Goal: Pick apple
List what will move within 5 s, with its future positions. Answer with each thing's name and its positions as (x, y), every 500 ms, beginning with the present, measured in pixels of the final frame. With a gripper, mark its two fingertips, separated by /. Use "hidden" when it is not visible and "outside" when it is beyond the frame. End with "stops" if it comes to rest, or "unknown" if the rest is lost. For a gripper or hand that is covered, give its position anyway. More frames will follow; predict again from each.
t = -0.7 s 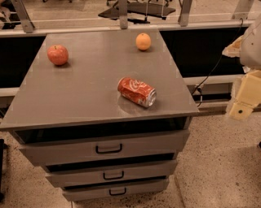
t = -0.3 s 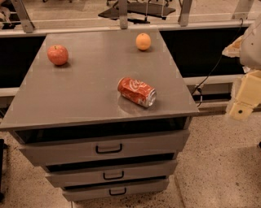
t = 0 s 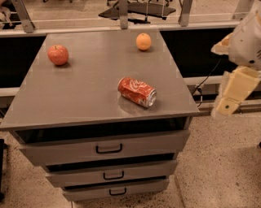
robot gripper with yellow fingers: (218, 116)/(213, 50) (166, 88)/(169, 30) (129, 70)/(138, 15) (105, 62)/(118, 8) (84, 60)/(101, 13) (63, 57)/(84, 18) (48, 57)/(71, 24) (43, 60)/(66, 31) (42, 61)/(64, 36) (40, 63)/(62, 39) (47, 63)/(64, 43)

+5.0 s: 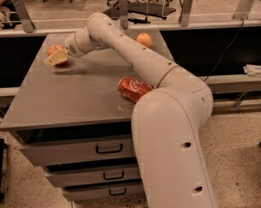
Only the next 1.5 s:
red apple: (58, 55) (61, 53) (62, 44) (62, 35)
robot gripper with yellow fingers: (47, 63)/(64, 43) (55, 61)/(67, 46) (59, 52)/(68, 39) (59, 44)/(69, 31)

